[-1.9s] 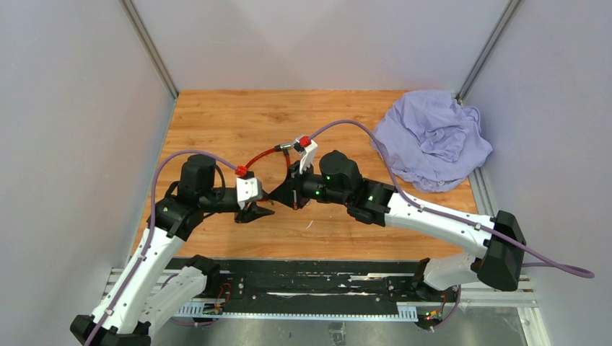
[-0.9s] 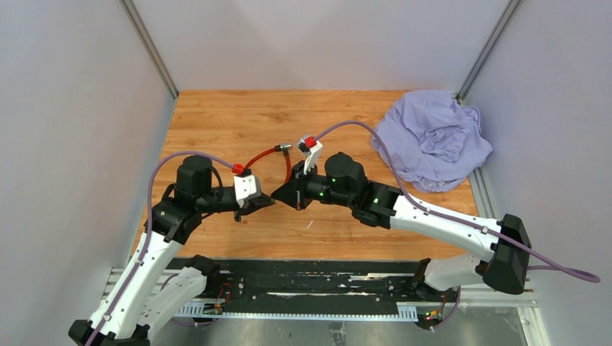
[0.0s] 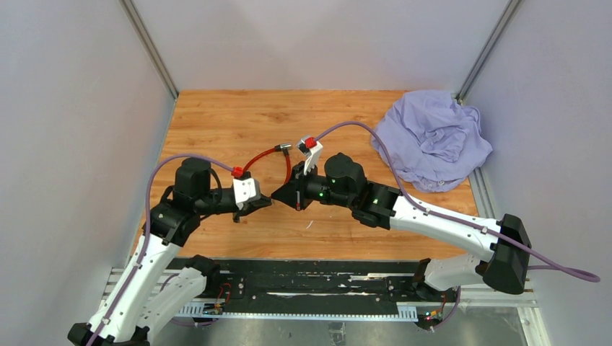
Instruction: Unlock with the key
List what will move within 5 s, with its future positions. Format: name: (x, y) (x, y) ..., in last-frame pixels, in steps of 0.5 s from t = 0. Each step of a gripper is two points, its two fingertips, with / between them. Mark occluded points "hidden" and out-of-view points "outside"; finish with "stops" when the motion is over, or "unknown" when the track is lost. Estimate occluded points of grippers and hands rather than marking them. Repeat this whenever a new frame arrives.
small silver keys on a ring: (271, 200) (273, 202) (274, 200) (273, 192) (272, 184) (271, 176) (273, 180) (259, 178) (261, 184) (259, 177) (258, 173)
robot's left gripper: (272, 201)/(272, 203) (275, 201)/(277, 211) (276, 201)/(277, 204) (276, 199)/(276, 199) (265, 182)/(265, 182) (273, 176)/(273, 176) (282, 187)/(282, 187) (259, 171)/(259, 171) (261, 172)/(261, 172) (260, 167)/(260, 167) (259, 166)/(259, 166)
robot's right gripper: (272, 194)/(272, 194) (272, 194)/(272, 194) (272, 195)/(272, 194) (272, 195)/(273, 195) (270, 196)/(270, 196) (275, 195)/(282, 186) (288, 197)/(293, 185) (283, 183)/(291, 175) (264, 184)/(268, 182) (257, 180)/(258, 180) (256, 178)/(256, 178)

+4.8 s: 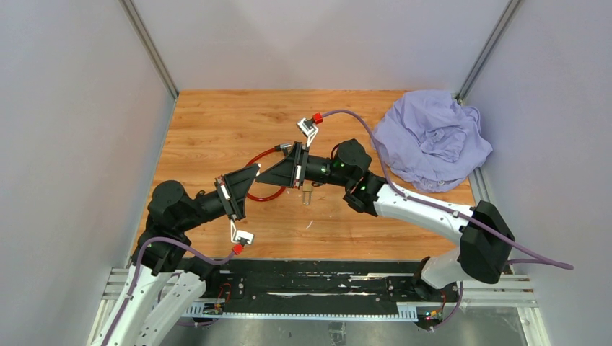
small silver keys on a ring: (258, 173) (259, 173) (262, 177) (262, 181) (262, 185) stops
robot's right gripper: (256, 178)/(257, 178) (257, 178)/(258, 178) (263, 180)/(263, 180) (266, 185)/(266, 185) (264, 190)/(264, 190) (263, 189)/(263, 189) (263, 189)/(263, 189) (262, 187)/(263, 186) (266, 183)/(271, 179) (259, 176)/(260, 174) (255, 179)/(255, 178)

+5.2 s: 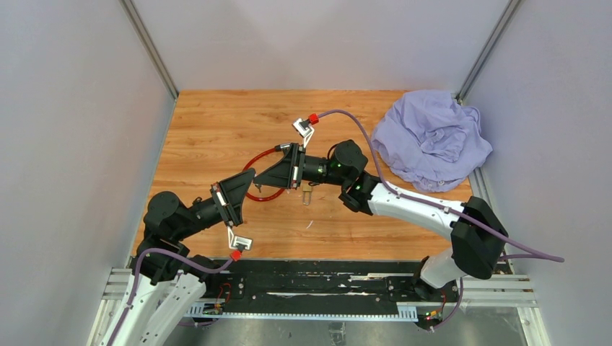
small silver keys on a ring: (258, 186) (258, 186) (260, 192) (258, 202) (259, 204) (258, 202) (255, 196) (254, 193) (253, 192) (253, 193) (286, 204)
robot's left gripper: (255, 170)/(255, 170) (256, 170)/(256, 170) (257, 169)/(255, 173) (258, 179)/(257, 182) (258, 186)/(258, 187) (256, 184)/(256, 184) (253, 178)/(253, 178) (253, 177)/(253, 177) (252, 177)/(252, 177) (252, 175)/(252, 176) (252, 162)/(249, 182)
robot's right gripper: (254, 179)/(254, 178) (254, 179)/(254, 179) (256, 183)/(256, 183) (255, 197)/(255, 197) (254, 199)/(254, 199) (254, 194)/(254, 193) (254, 188)/(253, 187) (252, 187)/(252, 187) (252, 187)/(252, 187) (253, 187)/(253, 187) (268, 189)/(268, 189)

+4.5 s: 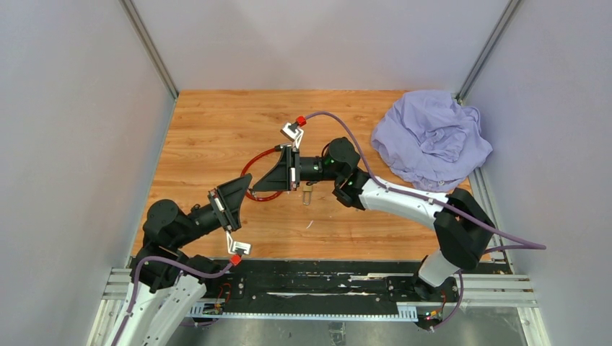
small silver keys on a ring: (253, 193) (288, 204) (323, 216) (331, 218) (331, 218) hidden hidden hidden (327, 218) stops
robot's left gripper: (252, 175)/(252, 176) (252, 161)/(248, 183) (269, 176)/(277, 198) (285, 181)/(298, 197) (269, 170)/(285, 184) (248, 165)/(265, 176) (245, 161)/(261, 172) stops
robot's right gripper: (253, 187)/(253, 187) (271, 189)/(271, 189) (330, 181)/(330, 181) (340, 198)/(347, 198) (332, 212)/(341, 203) (331, 223)/(337, 210) (330, 221)/(334, 211) (331, 219)/(333, 215) (330, 219)/(331, 218) (327, 219)/(334, 211) (325, 216)/(330, 209)

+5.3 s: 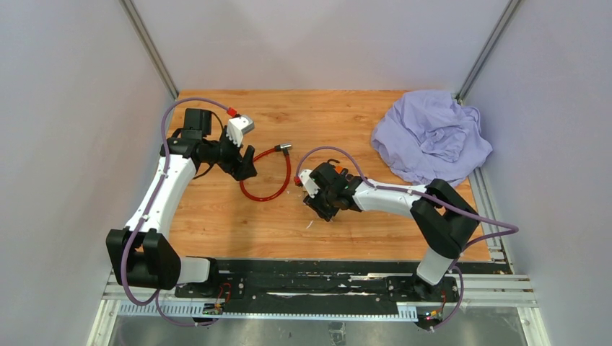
small silver keys on a ring: hidden hidden hidden hidden (329, 223) (309, 214) hidden (276, 205) stops
robot's left gripper: (242, 159)/(257, 173) (242, 160)/(256, 173) (243, 159)/(256, 172) (244, 159)/(257, 173) (246, 171)/(254, 191) (263, 200)/(257, 222) (271, 195)/(277, 218) (279, 202)/(283, 219) (279, 205)/(282, 217) (280, 208)/(281, 211) (279, 209)/(279, 209)
robot's right gripper: (320, 215)/(325, 208) (319, 215)/(323, 208) (320, 217)/(324, 212) (322, 216)/(322, 215) (322, 217)/(322, 217) (301, 209)/(302, 209) (283, 202)/(283, 202) (276, 200)/(276, 199) stops

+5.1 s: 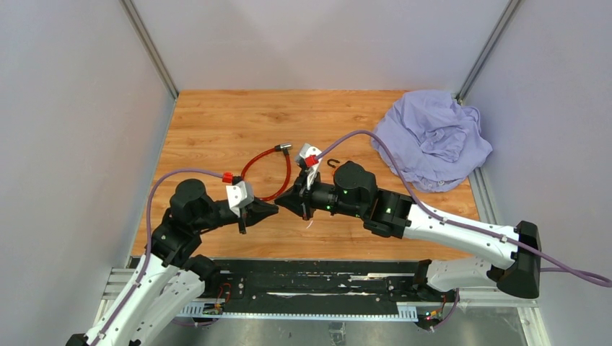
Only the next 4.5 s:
small silver keys on a ring: (277, 206) (271, 215) (256, 208) (257, 202) (258, 202) (257, 201) (256, 200) (253, 200) (255, 199) (263, 199)
robot's left gripper: (279, 209)/(279, 210) (271, 217)/(271, 218) (244, 192)/(244, 192) (261, 182)/(261, 182) (259, 183)/(259, 183) (259, 181)/(259, 181) (258, 180)/(258, 180) (258, 179)/(258, 179) (257, 177)/(257, 177) (254, 174)/(253, 176)
robot's right gripper: (274, 200)/(275, 199) (283, 202)/(286, 197) (286, 197)/(291, 188) (274, 202)/(276, 191) (261, 198)/(261, 195) (260, 197)/(258, 195) (258, 198)/(255, 194) (251, 197)/(251, 197) (249, 195)/(249, 195) (263, 202)/(263, 202)

